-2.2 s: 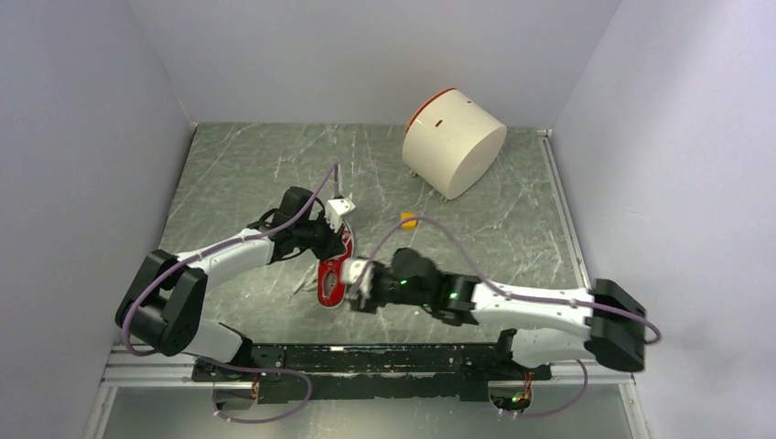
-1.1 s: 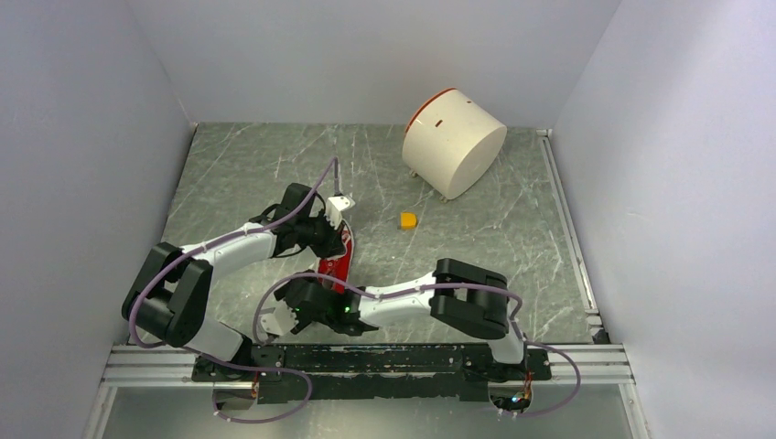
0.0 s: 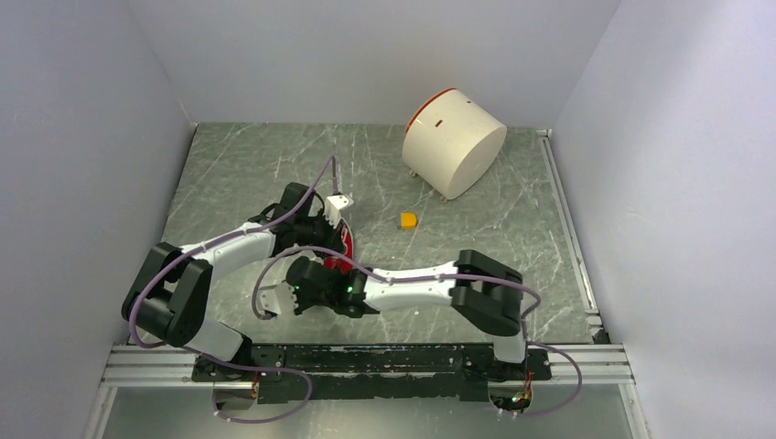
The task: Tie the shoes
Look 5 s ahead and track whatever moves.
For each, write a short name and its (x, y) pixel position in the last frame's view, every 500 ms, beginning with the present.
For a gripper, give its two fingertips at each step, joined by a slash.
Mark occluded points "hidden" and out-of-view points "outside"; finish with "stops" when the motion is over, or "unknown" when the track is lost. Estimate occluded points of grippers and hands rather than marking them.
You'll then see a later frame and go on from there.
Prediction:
robot's left gripper: (345, 251)/(345, 251) (345, 250)/(345, 250) (342, 246)/(342, 246) (333, 242)/(333, 242) (329, 250)/(329, 250) (328, 250)/(328, 250) (329, 248)/(329, 248) (329, 249)/(329, 249) (329, 248)/(329, 248) (328, 254)/(328, 254) (324, 257)/(324, 257)
robot's right gripper: (302, 278)/(302, 278) (314, 298)/(314, 298) (353, 274)/(353, 274) (365, 270)/(365, 270) (378, 278)/(379, 278) (355, 263)/(366, 247) (341, 264)/(345, 255) (339, 259)/(341, 256) (341, 258)/(342, 257) (347, 255)/(347, 255) (348, 255)/(348, 255)

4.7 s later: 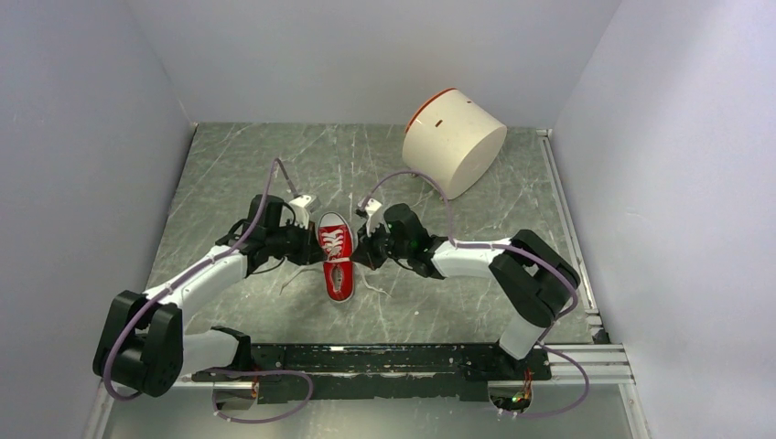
robot's left gripper: (326, 256)/(326, 256) (323, 265)/(323, 265) (317, 267)/(320, 267) (304, 242)/(327, 243) (328, 235)/(335, 236) (333, 240)/(338, 241) (330, 250)/(335, 251) stops

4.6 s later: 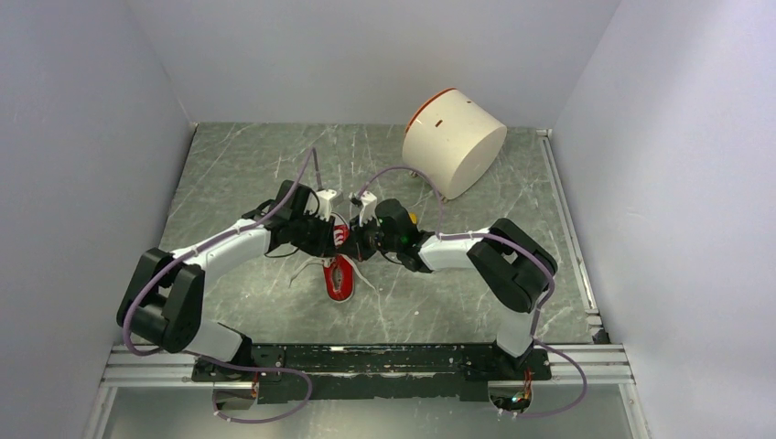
robot's left gripper: (335, 253)/(337, 254) (334, 254)/(334, 254) (334, 254)/(334, 254) (333, 255)/(333, 255) (332, 255)/(332, 255) (333, 251)/(333, 251) (335, 249)/(335, 249) (335, 249)/(335, 249) (334, 250)/(334, 250) (328, 247)/(332, 249) (325, 241)/(334, 246)
robot's right gripper: (339, 249)/(339, 249) (340, 249)/(343, 247) (334, 246)/(338, 243) (334, 247)/(337, 244) (333, 245)/(336, 243) (348, 243)/(352, 239) (341, 243)/(343, 241) stops

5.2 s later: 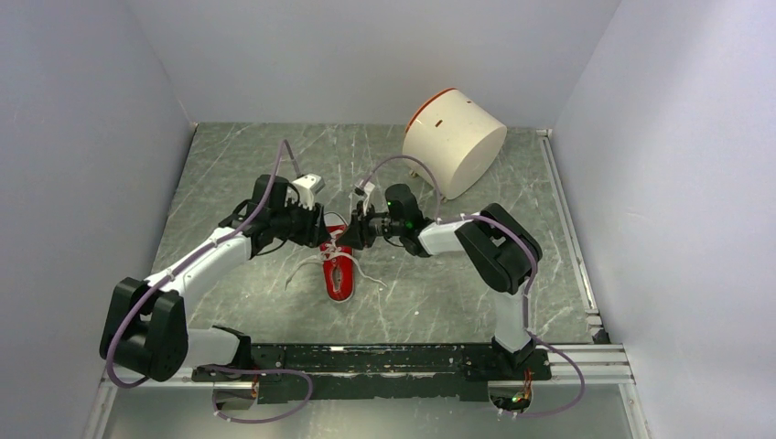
robot's left gripper: (319, 233)/(330, 237) (319, 250)/(324, 252) (320, 254)/(323, 255) (320, 247)/(330, 251) (326, 239)/(341, 246) (322, 232)/(340, 241) (326, 238)/(341, 247) (326, 246)/(340, 255) (331, 248)/(338, 253) (337, 247)/(338, 248) (340, 250)/(340, 250)

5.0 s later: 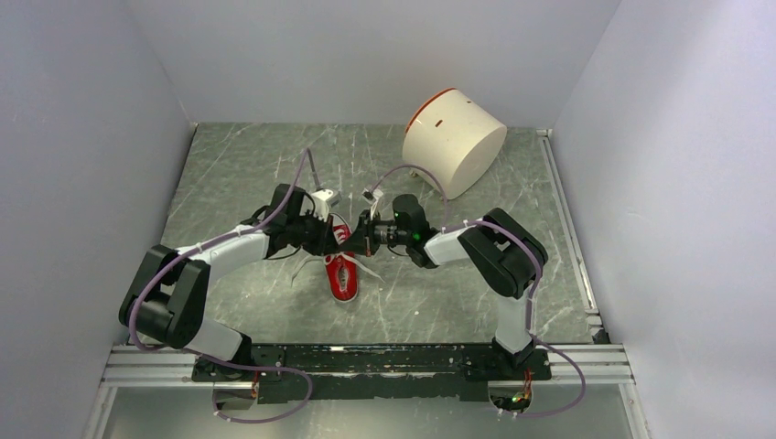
robot's right gripper: (338, 247)/(338, 247) (336, 253)/(336, 253) (336, 254)/(341, 249) (351, 235)/(355, 231) (344, 245)/(345, 243) (343, 256)/(344, 254) (340, 256)/(341, 253) (341, 257)/(342, 253) (343, 254)/(343, 254) stops

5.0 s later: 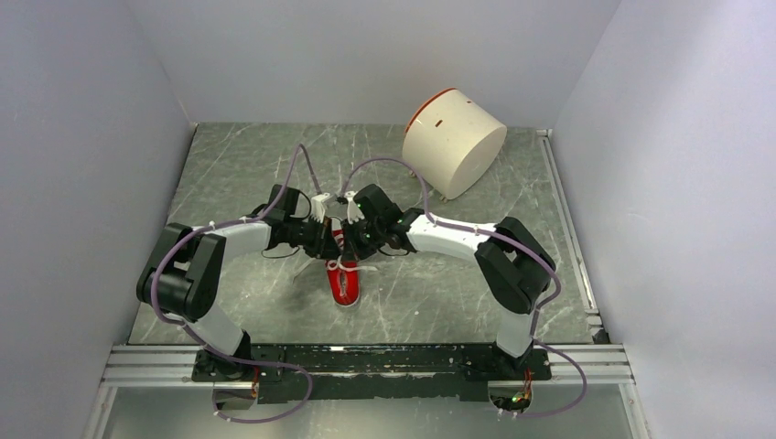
robot's left gripper: (344, 257)/(344, 257) (343, 257)/(343, 257) (340, 255)/(340, 255) (340, 255)/(340, 255) (340, 255)/(340, 255) (340, 255)/(340, 255) (339, 255)/(339, 255) (334, 251)/(338, 254) (317, 251)/(333, 254) (315, 249)/(333, 252) (323, 235)/(339, 240)
robot's right gripper: (341, 260)/(342, 260) (346, 236)/(352, 233) (349, 245)/(351, 244) (347, 248)/(348, 247) (342, 257)/(343, 256) (340, 258)/(341, 257) (339, 257)/(339, 257) (344, 250)/(344, 250) (348, 249)/(348, 249) (346, 247)/(346, 247) (347, 257)/(354, 251)

